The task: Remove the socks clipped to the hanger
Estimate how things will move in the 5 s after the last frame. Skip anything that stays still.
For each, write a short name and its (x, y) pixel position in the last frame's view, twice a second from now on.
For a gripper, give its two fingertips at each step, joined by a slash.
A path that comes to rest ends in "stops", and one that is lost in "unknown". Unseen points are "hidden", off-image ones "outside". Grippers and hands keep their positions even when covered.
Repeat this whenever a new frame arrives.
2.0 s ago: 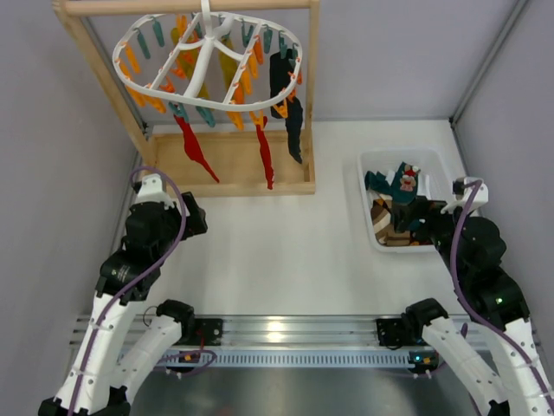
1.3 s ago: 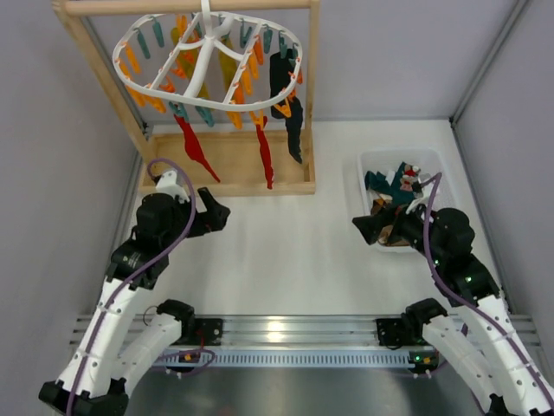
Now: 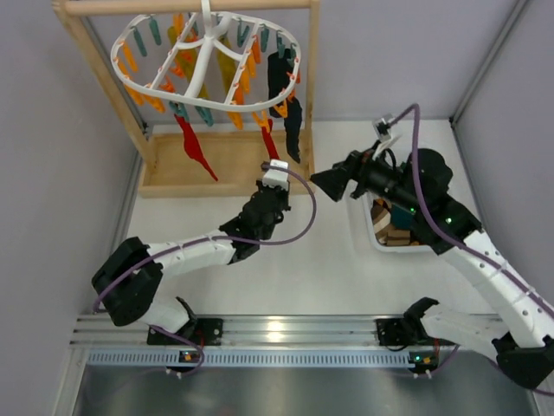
red sock: (271, 151) (285, 156) (289, 159) (292, 162) hidden hidden (279, 179) (298, 205) (339, 225) (409, 190) (414, 183)
robot's left gripper: (284, 180)/(284, 180) (300, 185)/(300, 185) (305, 183)/(305, 183) (307, 184)/(307, 184) (309, 183)/(309, 183) (308, 182)/(308, 182) (304, 193)/(304, 193) (302, 208)/(302, 208) (339, 229)/(339, 229) (413, 195)/(414, 196) (376, 199)/(401, 215)
robot's right gripper: (312, 175)/(332, 165) (273, 128)/(303, 118) (265, 130)/(291, 117) (258, 126)/(279, 114) (260, 111)/(277, 104) (261, 111)/(269, 108) (259, 113)/(266, 110) (250, 134)/(275, 122) (342, 158)/(383, 147) (428, 170)/(472, 173) (416, 182)/(459, 184)

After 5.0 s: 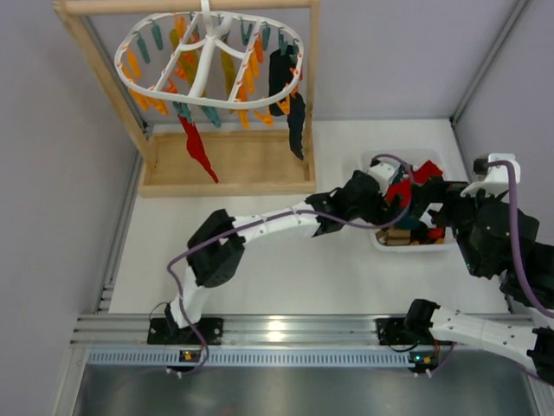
red sock: (197, 148) (199, 150) (196, 149) (195, 148) (198, 146) (225, 149) (256, 154) (267, 156) (266, 156) (268, 159) (268, 161)
yellow sock: (189, 66) (189, 66) (189, 66) (189, 66) (189, 66) (178, 73) (162, 93) (157, 117) (161, 99) (160, 102) (157, 105)
yellow sock: (229, 68) (229, 68) (229, 68) (229, 68) (229, 68) (220, 73) (199, 82) (175, 91) (194, 83) (191, 85) (190, 87)
dark navy sock: (296, 114) (296, 114) (296, 114) (296, 114) (296, 114) (296, 108) (290, 93) (279, 76) (293, 85) stops
dark navy sock: (280, 81) (281, 81) (281, 81) (281, 81) (281, 81) (272, 72) (248, 65) (220, 72) (246, 59) (241, 63) (241, 63)
robot's left gripper: (368, 199)/(395, 216) (259, 208)/(292, 212) (205, 202)/(235, 194) (192, 180)/(223, 171) (213, 163)/(213, 163) (254, 174)/(254, 174) (276, 179)/(276, 179) (280, 182)/(280, 182) (284, 184)/(284, 184) stops
robot's right gripper: (414, 183)/(458, 184) (366, 181)/(407, 177) (341, 191)/(376, 183) (333, 195)/(366, 184) (322, 199)/(354, 185) (297, 168)/(326, 151) (262, 123)/(295, 105) (242, 133)/(266, 116) (242, 119)/(264, 105) (237, 109)/(258, 97) (243, 104)/(252, 100)

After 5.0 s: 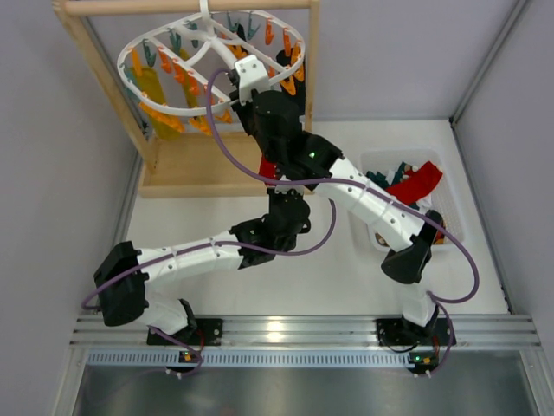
red sock: (267, 161) hidden (299, 211) (355, 208) (406, 201) stops
robot's left gripper: (287, 187)/(287, 187) (287, 198)/(287, 198) (301, 208)/(301, 208) (354, 206)/(354, 206) (402, 189)/(426, 204) (340, 194)/(369, 209) (253, 189)/(284, 190) (203, 169)/(229, 159) (170, 149)/(194, 136) (162, 131)/(185, 119) (164, 121)/(166, 120)
robot's right gripper: (243, 104)/(252, 100) (238, 115)/(257, 106) (267, 137)/(303, 119) (388, 175)/(429, 170) (439, 190)/(479, 193) (415, 195)/(456, 196) (383, 194)/(422, 191) (364, 199)/(401, 191) (347, 208)/(381, 194) (328, 218)/(358, 199) (323, 221)/(353, 201)

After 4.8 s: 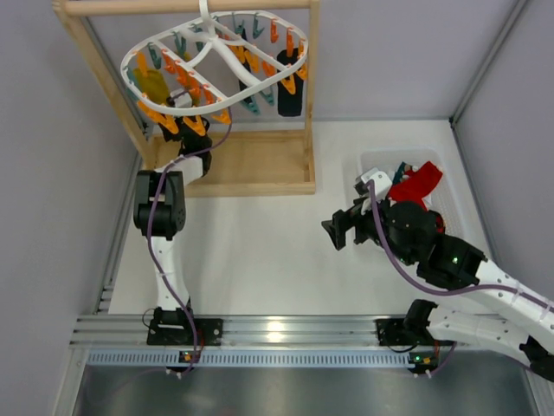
yellow sock: (158, 101) (158, 106) (165, 122) (180, 138) (205, 150) (240, 146) (268, 146) (280, 149) (280, 153) (280, 154) (287, 154)
yellow sock: (193, 90) (193, 88) (188, 92) (180, 105) (170, 133) (185, 141) (199, 147) (215, 156) (213, 151) (210, 155) (208, 153)
dark navy sock: (290, 82) (288, 83) (285, 76) (270, 70) (227, 69) (214, 74) (184, 69) (161, 77) (172, 71) (167, 81) (169, 75)
dark navy sock: (244, 68) (238, 68) (233, 73) (217, 81) (173, 82) (167, 95) (159, 113) (154, 134) (162, 124) (157, 131) (156, 127)
robot's left gripper: (159, 124)/(173, 117) (159, 130)/(159, 130) (183, 154)/(183, 154) (204, 171)/(204, 171) (230, 180)/(230, 180) (261, 164)/(261, 164) (295, 154)/(295, 154) (294, 164)/(294, 164) (300, 171)/(300, 171) (299, 171)/(299, 171) (282, 177)/(306, 183)
robot's right gripper: (323, 221)/(353, 201) (324, 222)/(353, 202) (335, 219)/(364, 200) (341, 221)/(369, 201) (342, 203)/(373, 185) (299, 175)/(331, 153) (269, 160)/(301, 137) (276, 160)/(306, 136) (278, 166)/(298, 147) (284, 174)/(298, 159) (292, 155)/(292, 155)

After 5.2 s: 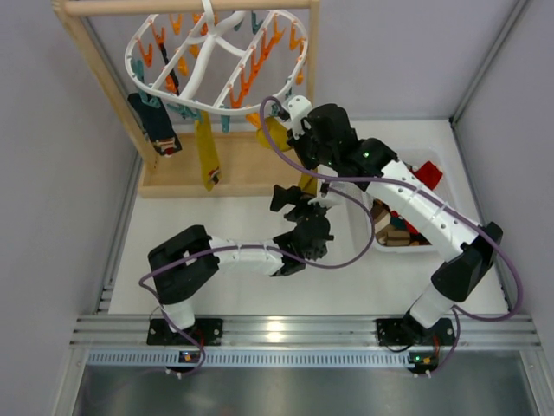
yellow sock: (290, 153) (295, 158) (300, 164) (304, 167) (303, 171) (301, 174) (297, 174) (333, 171) (395, 179) (421, 195) (424, 198)
yellow sock: (207, 152) (213, 153) (221, 151) (223, 153) (225, 155) (225, 156) (223, 154) hidden hidden (223, 154) (220, 154)
dark navy sock: (170, 73) (165, 78) (159, 80) (165, 83) (164, 83) (162, 83) (163, 82) (163, 81) (162, 83) (162, 83) (165, 80)
dark navy sock: (156, 125) (161, 132) (164, 136) (162, 136) (162, 137) (162, 137) (162, 134) (164, 134) (164, 137) (163, 135) (162, 131)
robot's left gripper: (277, 186)/(304, 193) (272, 206)/(305, 214) (246, 189)/(282, 191) (254, 152)/(285, 144) (259, 126)/(287, 115) (259, 120)/(283, 109) (262, 113)/(270, 109) (263, 113)/(270, 109) (269, 113)/(280, 109) (279, 128)/(304, 125) (265, 149)/(295, 151)
robot's right gripper: (297, 152)/(297, 152) (301, 145)/(301, 145) (299, 168)/(299, 168) (302, 169)/(302, 169) (300, 172)/(300, 172) (296, 175)/(296, 175) (291, 180)/(291, 180) (310, 186)/(310, 186) (411, 164)/(411, 164) (401, 172)/(429, 180) (329, 172)/(356, 168)

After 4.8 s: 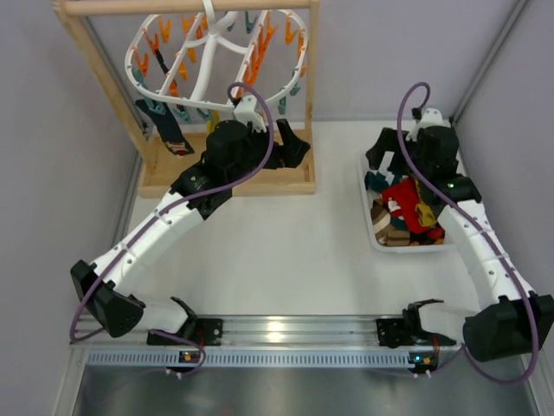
yellow sock: (219, 153) (221, 156) (217, 151) (221, 149) (233, 151) (240, 162) (243, 170) (245, 176) (253, 191) (308, 201) (409, 184)
dark navy sock: (167, 78) (162, 84) (167, 77) (162, 80) (168, 77) (162, 82) (164, 81) (160, 82) (163, 82) (162, 84) (159, 93)
dark navy sock: (165, 127) (157, 139) (165, 129) (165, 136) (164, 130) (158, 138) (162, 133) (161, 137) (162, 135) (165, 140) (177, 151)
robot's left gripper: (278, 144)/(307, 145) (205, 161)/(240, 156) (141, 193)/(178, 180) (139, 204)/(177, 193) (160, 180)/(197, 168) (208, 138)/(243, 125) (203, 126)/(231, 113) (208, 127)/(227, 118) (215, 118)/(222, 115) (222, 119)/(229, 116) (239, 118)/(248, 115)
robot's right gripper: (366, 154)/(396, 156) (272, 187)/(298, 176) (204, 181)/(235, 170) (224, 167)/(231, 165) (247, 179)/(247, 179) (242, 187)/(242, 187) (241, 189)/(241, 189) (239, 193)/(239, 193) (238, 201)/(238, 201) (297, 188)/(297, 188) (406, 170)/(407, 170)

